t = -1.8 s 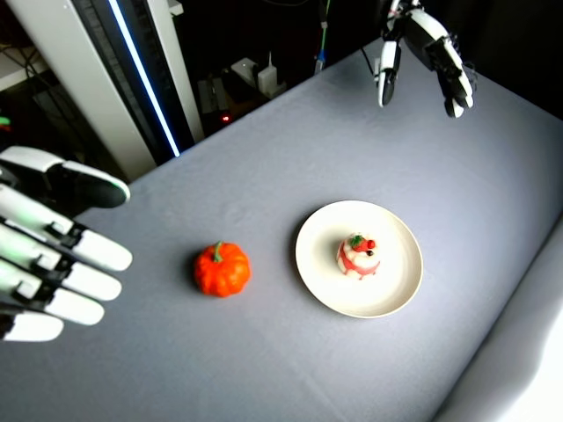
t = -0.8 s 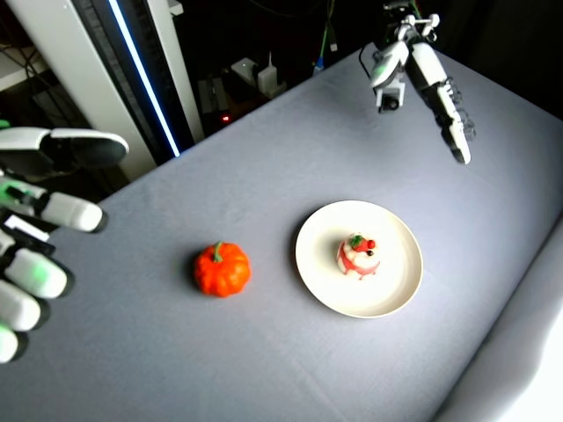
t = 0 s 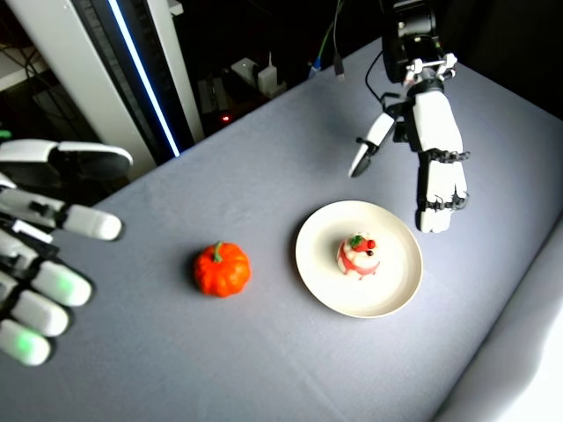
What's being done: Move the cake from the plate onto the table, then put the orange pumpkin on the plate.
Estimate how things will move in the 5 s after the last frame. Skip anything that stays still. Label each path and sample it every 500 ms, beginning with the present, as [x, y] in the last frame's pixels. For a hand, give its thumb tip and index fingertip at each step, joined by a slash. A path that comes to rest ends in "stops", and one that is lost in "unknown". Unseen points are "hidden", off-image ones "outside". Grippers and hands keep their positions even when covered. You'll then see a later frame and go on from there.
left robot hand: [130, 162]/[121, 229] [141, 168]/[145, 227] [154, 168]/[177, 217] [155, 166]/[180, 216] [157, 164]/[183, 215] [158, 158]/[188, 211] [158, 157]/[189, 211] [158, 157]/[188, 212] [157, 155]/[190, 211] [157, 152]/[191, 211] [156, 148]/[191, 212]
right robot hand: [352, 175]/[428, 230] [357, 192]/[421, 251] [365, 197]/[424, 258] [349, 208]/[402, 267] [333, 219]/[381, 276] [339, 226]/[378, 278] [337, 232]/[371, 284] [333, 239]/[364, 293] [338, 243]/[367, 292] [342, 243]/[371, 285] [344, 241]/[370, 271]

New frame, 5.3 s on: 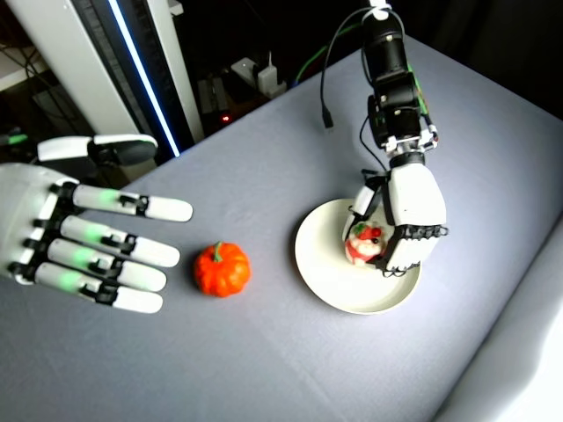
small red and white strawberry cake: [366, 244] [375, 218] [387, 185] [400, 169] [406, 151] [400, 143] [395, 144] [393, 150] [395, 157] stops
left robot hand: [156, 146]/[191, 212] [157, 147]/[193, 208] [157, 151]/[188, 225] [160, 152]/[192, 228] [160, 151]/[193, 227] [156, 161]/[185, 236] [158, 159]/[189, 234] [159, 158]/[191, 233] [159, 158]/[190, 232] [159, 158]/[189, 234] [159, 156]/[187, 240]
right robot hand: [346, 239]/[369, 263] [354, 217]/[377, 241] [366, 186]/[390, 207] [377, 170]/[404, 189] [383, 153]/[411, 169] [379, 145]/[404, 162] [374, 146]/[398, 162] [368, 148]/[400, 169] [362, 147]/[414, 179] [367, 133]/[429, 170] [386, 102]/[444, 130]

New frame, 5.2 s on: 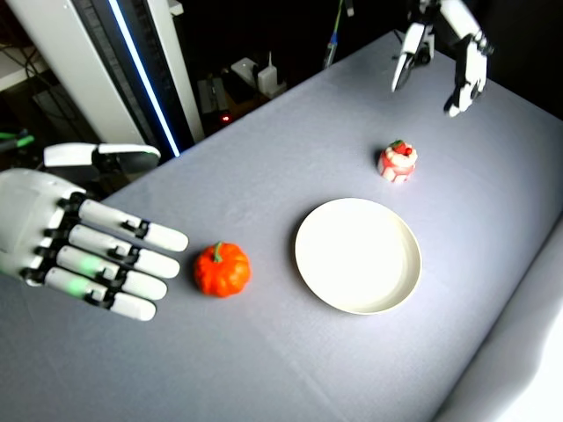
small orange pumpkin: [222, 269] [222, 269] [222, 269] [222, 269] [222, 269] [222, 269] [222, 269] [222, 269] [214, 275] [205, 281] [193, 281]
left robot hand: [158, 156]/[186, 243] [171, 174]/[211, 245] [186, 196]/[258, 236] [190, 210]/[272, 231] [186, 221]/[261, 234] [183, 225]/[253, 237] [185, 229]/[251, 243] [193, 239]/[257, 251] [192, 251]/[253, 262] [187, 259]/[245, 272] [184, 259]/[221, 268]
right robot hand: [394, 90]/[449, 114] [416, 39]/[462, 39] [413, 25]/[457, 25] [407, 29]/[452, 33] [405, 33]/[448, 38] [402, 36]/[444, 42] [402, 38]/[442, 42] [401, 37]/[442, 41] [399, 37]/[441, 41] stops

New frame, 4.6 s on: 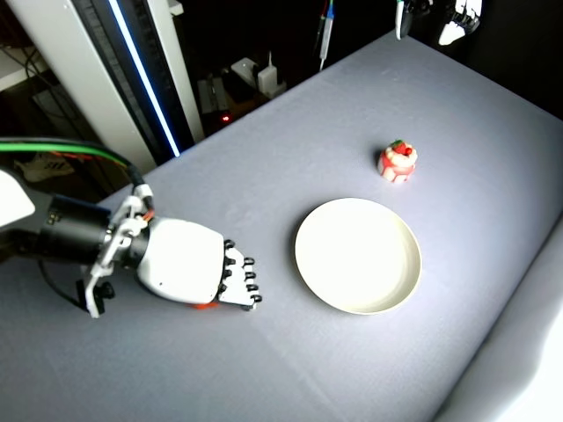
small orange pumpkin: [205, 281] [190, 280] [182, 273] [195, 259] [217, 247] [254, 239] [300, 228] [325, 223] [343, 224] [344, 253] [354, 251]
left robot hand: [187, 259]/[245, 273] [183, 258]/[216, 267] [176, 251]/[208, 260] [187, 231]/[222, 243] [208, 215]/[246, 229] [244, 205]/[284, 219] [288, 197]/[327, 208] [312, 195]/[352, 204] [332, 196]/[370, 206] [334, 223]/[373, 236] [335, 221]/[393, 225]

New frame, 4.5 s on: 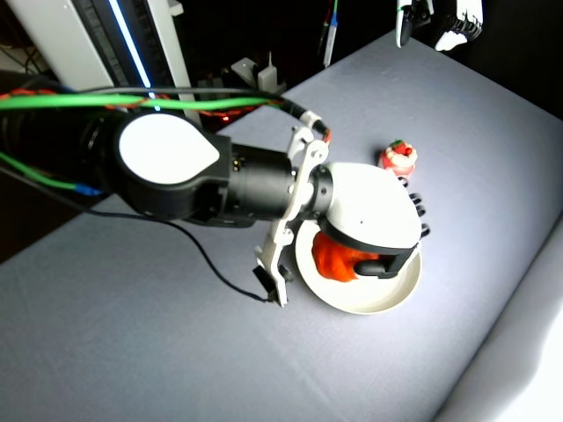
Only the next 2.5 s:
small orange pumpkin: [344, 253] [354, 251] [363, 249] [371, 246] [372, 242] [373, 238]
left robot hand: [334, 223]/[373, 236] [335, 221]/[393, 225] [336, 219]/[413, 214] [334, 215]/[425, 204] [323, 204]/[411, 198] [312, 193]/[396, 192]

